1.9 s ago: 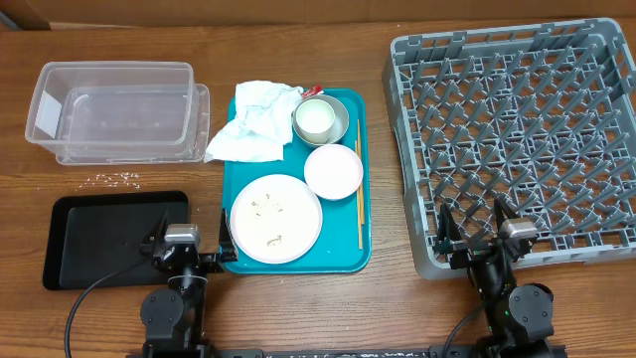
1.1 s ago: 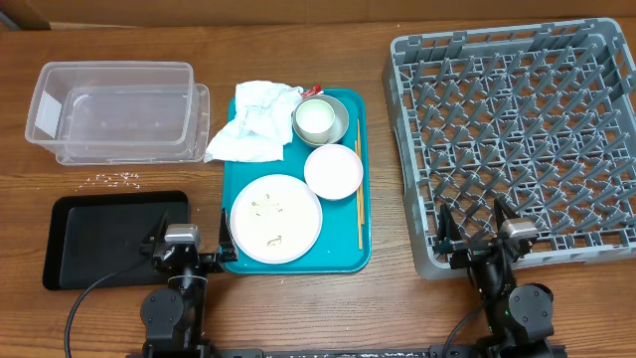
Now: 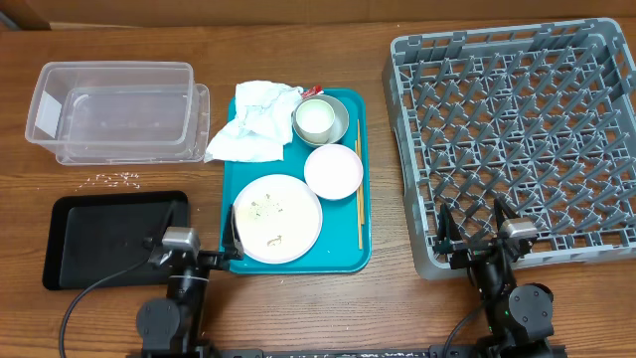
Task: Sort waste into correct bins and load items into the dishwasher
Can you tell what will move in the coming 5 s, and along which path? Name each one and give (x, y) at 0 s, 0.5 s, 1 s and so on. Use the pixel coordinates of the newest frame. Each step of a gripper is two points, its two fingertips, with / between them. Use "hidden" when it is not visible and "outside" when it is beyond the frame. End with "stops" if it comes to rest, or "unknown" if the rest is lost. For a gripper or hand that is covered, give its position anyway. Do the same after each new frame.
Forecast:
crumpled white napkin: (267, 109) (267, 109) (267, 109) (267, 109) (267, 109) (268, 109) (272, 108) (272, 94) (206, 48) (132, 104) (124, 115)
robot's left gripper: (176, 202)/(230, 205) (162, 189)/(227, 202) (180, 101)/(238, 115) (208, 90)/(257, 96) (222, 116)/(267, 131) (234, 117)/(273, 138) (253, 124)/(257, 126) (259, 113)/(259, 113) (178, 55)/(178, 54) (116, 97)/(116, 96) (105, 77)/(106, 74)

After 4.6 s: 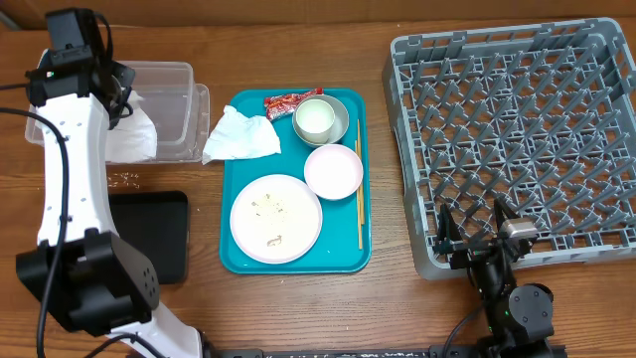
crumpled white napkin: (127, 129) (123, 111) (123, 120) stops
folded white napkin: (242, 136) (242, 136) (242, 136) (242, 136) (242, 136) hidden hidden hidden (128, 116) stops
robot's left gripper: (112, 98)/(112, 96) (105, 77)/(107, 74) (117, 104)/(137, 75) (128, 68)/(157, 45) (245, 105)/(272, 103) (251, 134)/(274, 134) (263, 149)/(263, 149) (179, 47)/(179, 46) (120, 82)/(134, 69) (176, 64)/(204, 51) (243, 64)/(274, 61)

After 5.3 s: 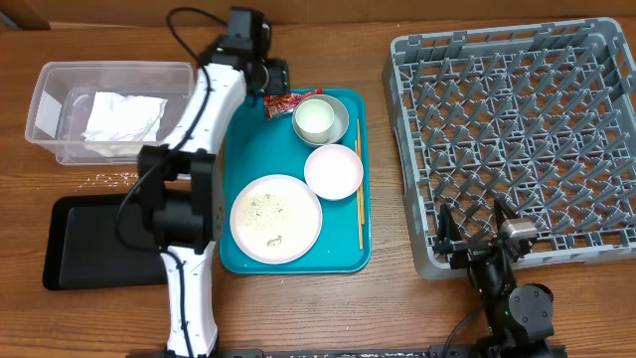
red snack wrapper: (291, 101) (296, 104) (299, 106) (298, 107) (298, 107) (298, 107) (298, 107) (299, 106) (300, 103) (292, 102) (272, 90)
robot's left gripper: (259, 87)/(288, 84) (271, 110)/(295, 107) (279, 116)/(280, 116) (272, 106)/(273, 106) (270, 121)/(298, 102) (281, 126)/(299, 100) (280, 129)/(293, 106) (277, 123)/(288, 104) (279, 120)/(285, 109) (281, 120)/(281, 120) (242, 70)/(242, 70)

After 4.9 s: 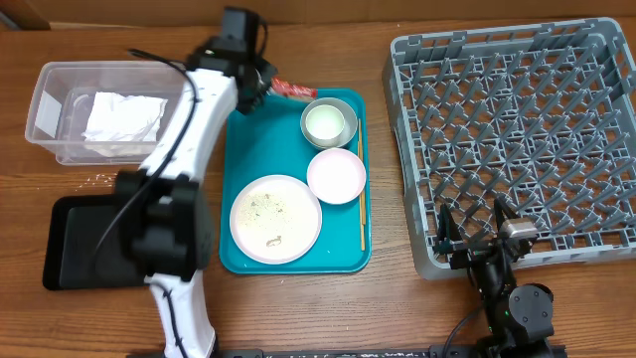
red snack wrapper: (289, 89) (202, 91) (144, 103) (151, 99) (167, 105) stops
robot's left gripper: (256, 84)/(256, 84) (167, 74)/(167, 74) (88, 89)/(88, 89) (125, 78)/(129, 67) (118, 86)/(125, 59) (211, 53)/(249, 39) (271, 73)/(321, 82) (276, 77)/(325, 86) (168, 87)/(215, 69) (109, 122)/(148, 89) (109, 123)/(147, 89)
robot's right gripper: (444, 205)/(495, 199) (444, 205)/(495, 199) (444, 205)/(495, 199) (444, 205)/(495, 199) (444, 205)/(495, 199) (444, 205)/(495, 199) (444, 205)/(495, 199) (444, 205)/(495, 199) (444, 205)/(495, 199) (447, 201)/(500, 189) (521, 245)/(574, 211)

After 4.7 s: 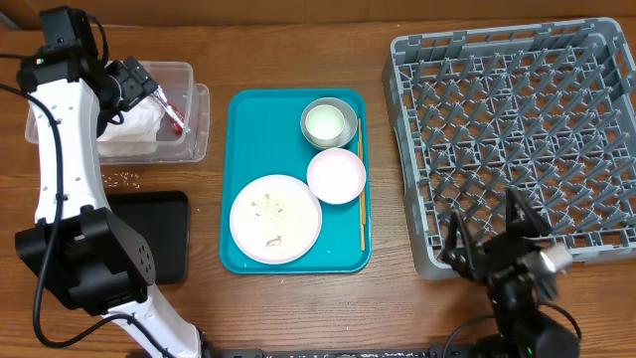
white cup: (325, 124) (325, 124) (325, 124) (325, 124) (325, 124) hidden (325, 124) (325, 124) (325, 124) hidden (493, 61)
robot's right gripper: (456, 210)/(510, 187) (544, 245)/(596, 214) (435, 94)/(495, 69) (317, 79)/(354, 66) (284, 106)/(319, 99) (286, 122)/(316, 117) (295, 129)/(320, 125) (302, 128)/(316, 126) (308, 127)/(311, 127) (317, 116)/(317, 116) (443, 48)/(444, 48)

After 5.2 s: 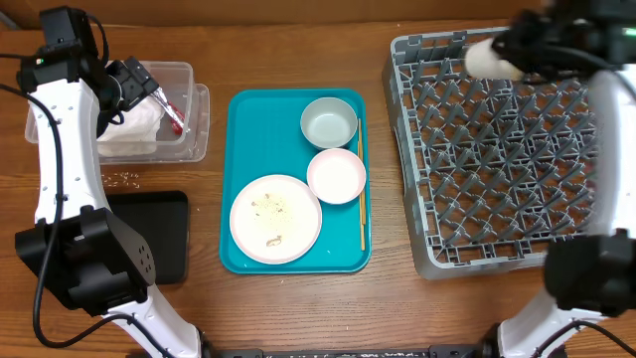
white cup: (493, 61) (478, 97) (467, 122) (467, 127) (475, 130) (483, 140) (494, 158) stops
robot's right gripper: (493, 46)/(493, 46) (494, 96)/(494, 96) (481, 117)/(481, 117) (486, 120)/(486, 120) (495, 123)/(495, 123) (509, 135)/(509, 135) (542, 150)/(543, 152) (447, 129)/(466, 141) (320, 138)/(358, 138) (299, 178)/(331, 174) (299, 164)/(323, 162)

